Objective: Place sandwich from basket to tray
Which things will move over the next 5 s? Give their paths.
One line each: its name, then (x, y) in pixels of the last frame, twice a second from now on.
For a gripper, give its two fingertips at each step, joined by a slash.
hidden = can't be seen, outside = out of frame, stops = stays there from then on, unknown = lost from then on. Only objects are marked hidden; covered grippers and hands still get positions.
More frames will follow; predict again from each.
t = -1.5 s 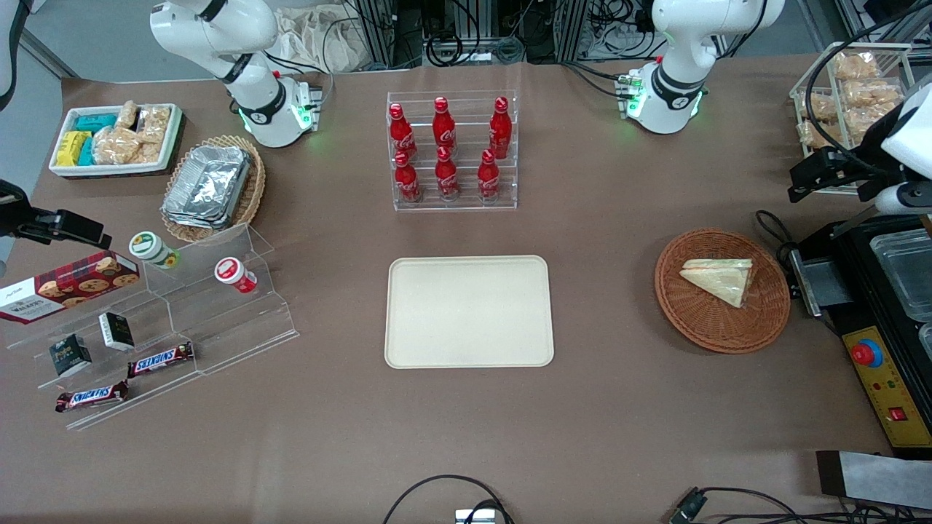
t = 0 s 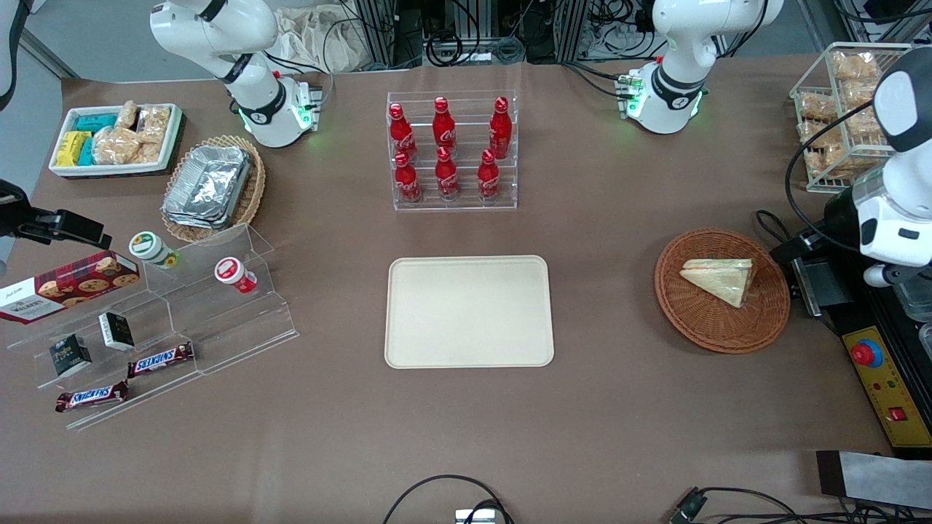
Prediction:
gripper: (775, 256)/(817, 232) (769, 269)/(797, 240) (760, 278)/(780, 248) (748, 284)/(763, 255) (737, 291)/(749, 261) stops

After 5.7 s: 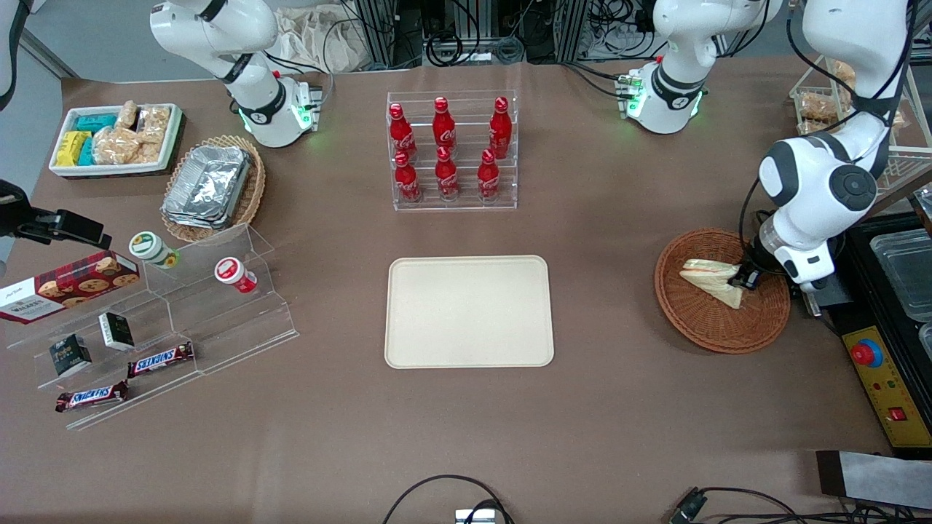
wrapped triangular sandwich: (719, 279) (728, 274) (719, 271) (681, 269) (637, 267) (596, 270) (568, 281) (547, 290) (532, 295) (522, 298) (520, 300)
gripper: (732, 284)/(736, 270) (743, 274)/(747, 267) (729, 270)/(734, 265) (696, 269)/(703, 267) (637, 255)/(645, 254) (597, 256)/(605, 256) (568, 269)/(575, 269) (544, 280)/(551, 280) (531, 290)/(538, 289) (520, 294)/(526, 294) (519, 299)/(526, 298)

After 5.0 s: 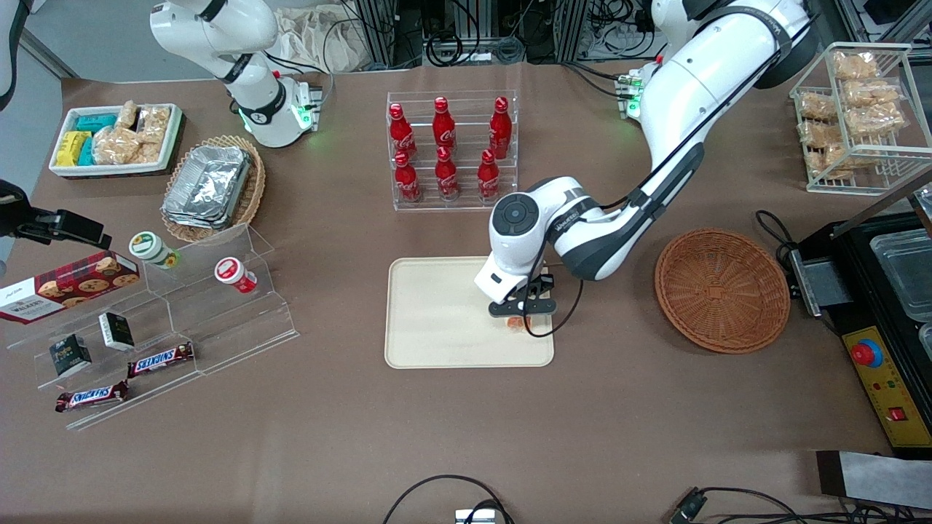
gripper: (519, 298)/(526, 298) (516, 302)/(524, 302) (508, 308)/(532, 306) (528, 318)/(561, 308) (577, 336)/(612, 317) (627, 335)/(667, 313) (653, 326)/(696, 304) (699, 313)/(747, 295) (765, 281)/(820, 272) (807, 239)/(869, 233) (824, 237)/(886, 229)

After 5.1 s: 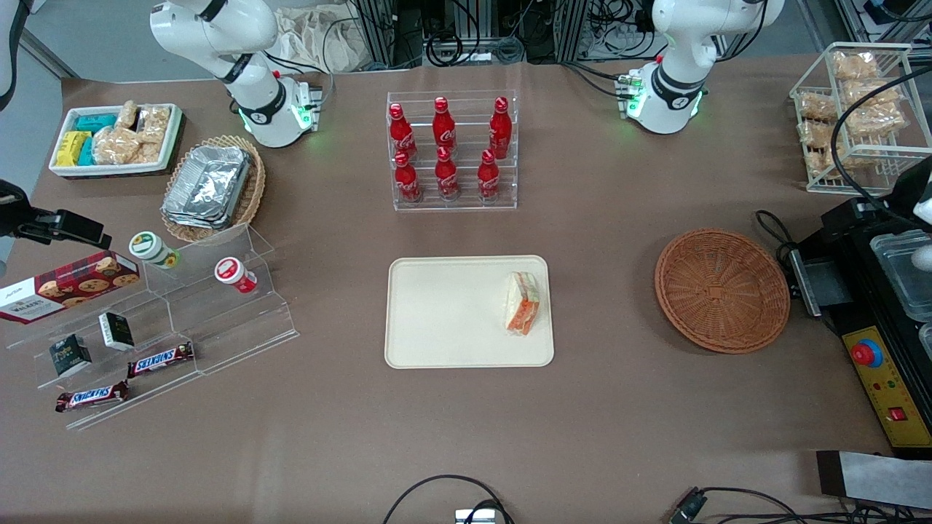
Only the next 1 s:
gripper: (825, 236)/(888, 229) (837, 229)/(903, 219) (848, 206)/(917, 195)

